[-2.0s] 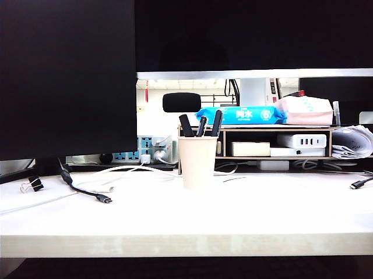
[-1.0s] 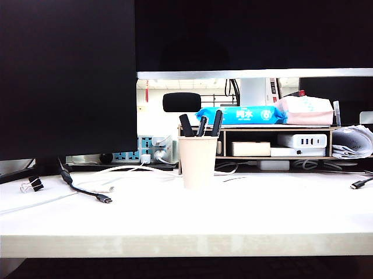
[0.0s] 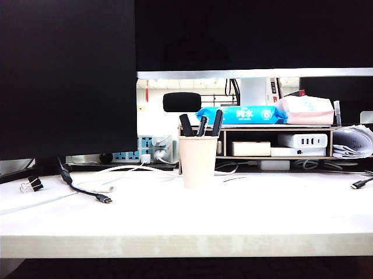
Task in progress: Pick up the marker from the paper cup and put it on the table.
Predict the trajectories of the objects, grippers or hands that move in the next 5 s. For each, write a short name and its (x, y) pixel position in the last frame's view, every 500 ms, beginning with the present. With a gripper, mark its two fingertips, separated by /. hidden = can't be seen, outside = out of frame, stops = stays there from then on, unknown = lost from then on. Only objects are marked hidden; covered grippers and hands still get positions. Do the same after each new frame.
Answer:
robot's left gripper: outside outside outside outside (69, 71)/(69, 71) (130, 85)/(130, 85) (150, 98)/(150, 98) stops
robot's right gripper: outside outside (323, 43)/(323, 43) (246, 61)/(247, 61) (221, 72)/(221, 72) (214, 78)/(214, 78) (197, 97)/(198, 97) (184, 88)/(190, 90) (187, 102)/(197, 104) (182, 114)/(197, 113) (180, 110)/(194, 108)

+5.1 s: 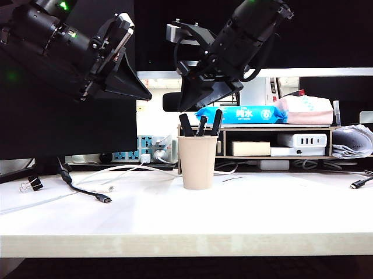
black marker: (194, 151) (194, 151) (194, 151) (194, 150) (194, 150) (194, 135) (194, 95) (200, 70) (224, 72) (264, 99) (297, 149)
robot's right gripper: (178, 111)/(195, 109) (174, 117)/(191, 115) (172, 121)/(189, 118) (179, 120)/(186, 118) (180, 117)/(184, 116) (181, 106)/(185, 105) (184, 56)/(188, 56) (189, 25)/(193, 25) (213, 29)/(217, 29) (251, 59)/(255, 58) (278, 118)/(282, 116)

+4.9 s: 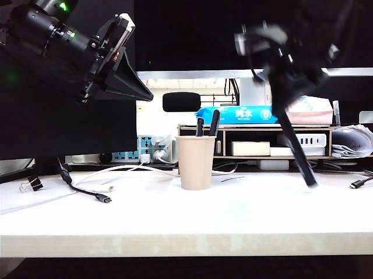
black marker: (296, 148) (301, 153) (300, 162) (279, 178) (257, 194) (239, 204) (229, 205) stops
white sheet of paper: (276, 196) (277, 196) (286, 202) (290, 205) (294, 209) (296, 211) stops
robot's left gripper: (153, 98)/(153, 98) (153, 99)/(153, 99) (154, 98)/(154, 98) (154, 98)/(154, 98) (154, 98)/(154, 98) (154, 98)/(154, 98) (148, 96)/(148, 96) (132, 47)/(132, 47) outside outside outside
robot's right gripper: (275, 114)/(279, 112) (281, 117)/(285, 115) (267, 132)/(271, 130) (264, 134)/(271, 132) (261, 129)/(268, 126) (262, 111)/(269, 108) (260, 93)/(262, 92) (256, 52)/(256, 53) outside outside outside

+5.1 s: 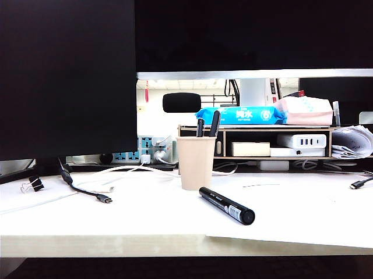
robot's right gripper: outside outside outside (359, 19)/(360, 19) (341, 44)/(341, 45) (336, 64)/(337, 64) (337, 86)/(338, 86) (342, 93)/(342, 93) (346, 80)/(347, 80) (346, 78)/(347, 78) (346, 75)/(347, 75)

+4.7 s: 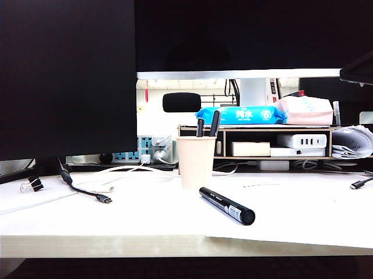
robot's right gripper: (346, 74)/(347, 74) (346, 76)/(347, 76) (347, 75)/(347, 76) (346, 75)/(347, 76) (346, 75)/(347, 76) (346, 75)/(347, 76) (346, 75)/(347, 76) (346, 75)/(347, 76) (346, 75)/(347, 76) (347, 75)/(347, 75) outside

